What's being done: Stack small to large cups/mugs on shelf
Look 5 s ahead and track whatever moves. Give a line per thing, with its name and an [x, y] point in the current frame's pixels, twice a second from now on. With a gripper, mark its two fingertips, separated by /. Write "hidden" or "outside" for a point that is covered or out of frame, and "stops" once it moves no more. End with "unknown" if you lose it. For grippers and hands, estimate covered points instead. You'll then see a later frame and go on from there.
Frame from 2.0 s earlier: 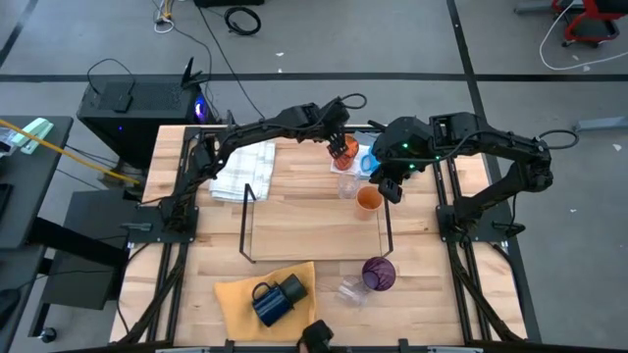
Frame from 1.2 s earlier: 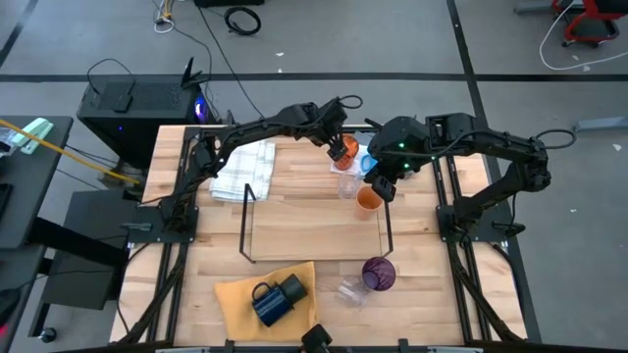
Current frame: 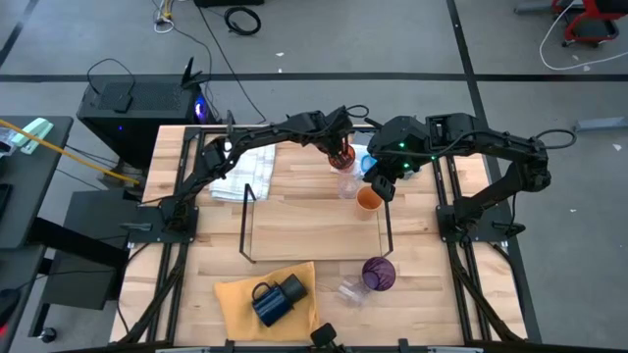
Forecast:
orange patterned glass: [342, 159] [339, 142] [332, 172] [328, 195] [331, 200] [333, 200] [334, 199] stops
robot's left gripper: [338, 149]/[338, 150] [336, 133]/[336, 133] [314, 148]/[314, 148] [322, 182]/[323, 183] [329, 186]/[329, 186] [330, 187]/[330, 187] stops

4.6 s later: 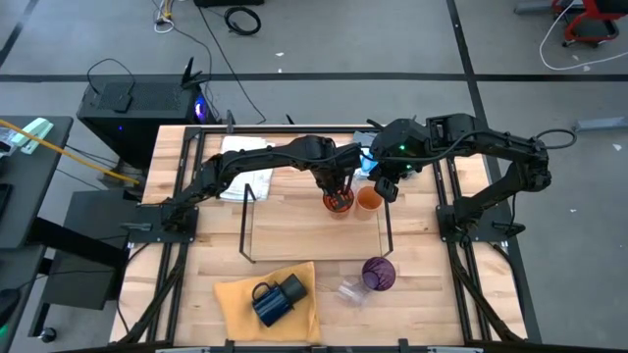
robot's left gripper: [335, 190]/[335, 191] [333, 189]/[333, 190] [332, 193]/[332, 193] [332, 191]/[333, 191] [332, 189]/[335, 196] [331, 187]/[336, 198] [331, 181]/[337, 192] [359, 128]/[363, 139] [392, 149]/[393, 158] [366, 130]/[368, 136] [331, 136]/[334, 141]
robot's right gripper: [368, 179]/[370, 175] [368, 179]/[370, 175] [368, 179]/[370, 175] [368, 179]/[370, 175] [368, 179]/[370, 175] [368, 180]/[370, 175] [368, 180]/[370, 175] [385, 167]/[386, 162] [414, 148]/[416, 144] [424, 152]/[426, 147] [414, 174]/[415, 171]

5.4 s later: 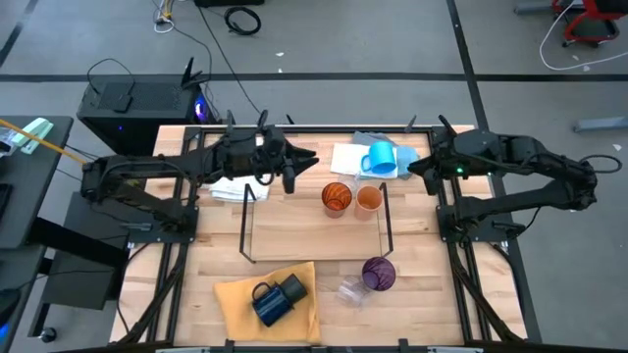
robot's left gripper: [316, 154]/[318, 159] [293, 166]/[295, 172] [292, 164]/[294, 171] [292, 166]/[294, 172] [292, 166]/[294, 172] [287, 198]/[288, 202] [265, 235]/[267, 240] [263, 278]/[267, 283] [241, 293]/[246, 297] [249, 286]/[264, 297] [247, 291]/[260, 302]

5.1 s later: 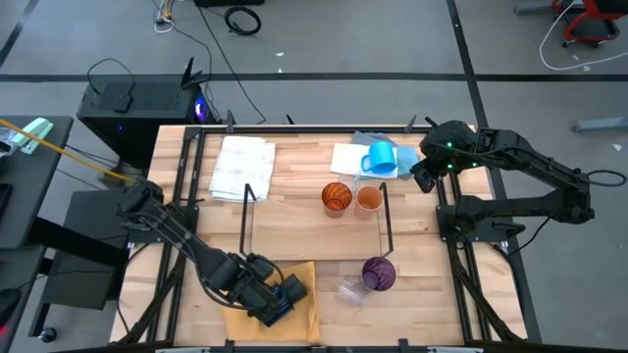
dark blue mug: [271, 305] [271, 305] [271, 305] [271, 305] [272, 306] [273, 310] [272, 320] [266, 316] [256, 320] [257, 316] [282, 210]
black tumbler: [286, 294] [286, 294] [286, 294] [286, 294] [286, 295] [288, 299] [289, 307] [299, 296] [297, 297] [290, 300] [290, 300]
robot's left gripper: [250, 292]/[262, 303] [250, 290]/[261, 300] [252, 290]/[259, 297] [254, 290]/[259, 295] [255, 289]/[262, 296] [261, 298]/[265, 301] [259, 297]/[260, 299] [251, 294]/[252, 295] [244, 298]/[245, 299] [246, 293]/[246, 294] [267, 177]/[268, 177]

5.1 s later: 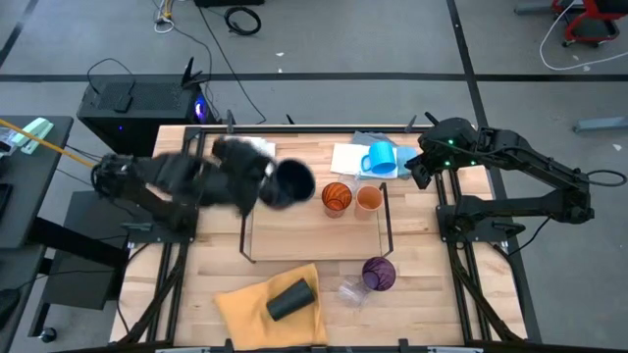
dark blue mug: [286, 184] [302, 133] [308, 142] [308, 165] [300, 149] [283, 152] [284, 162] [292, 172] [297, 184] [299, 195] [300, 199]
robot's left gripper: [271, 157]/[272, 158] [293, 109]/[293, 110] [300, 119]/[301, 119] [294, 145]/[295, 145] [299, 124]/[300, 124] [288, 133]/[288, 133] [293, 143]/[294, 143] [301, 155]/[301, 156] [307, 167]/[307, 168] [311, 181]/[311, 181] [312, 182]/[311, 183]

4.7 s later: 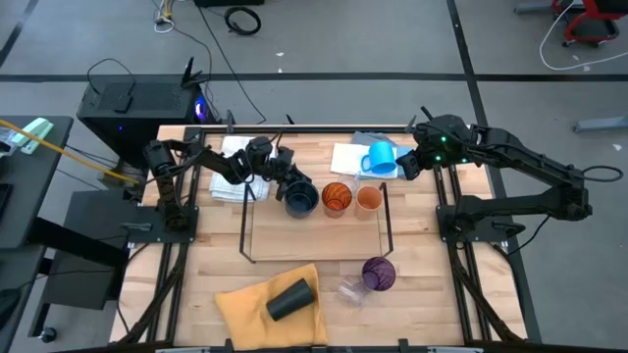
robot's left gripper: [312, 182]/[312, 182] [311, 183]/[311, 183] [313, 187]/[313, 188] [313, 188]/[313, 190] [312, 189]/[312, 193] [310, 188]/[310, 194] [306, 185]/[305, 190] [307, 192]/[305, 198] [299, 189]/[298, 194] [292, 155]/[291, 160] [281, 129]/[278, 135]

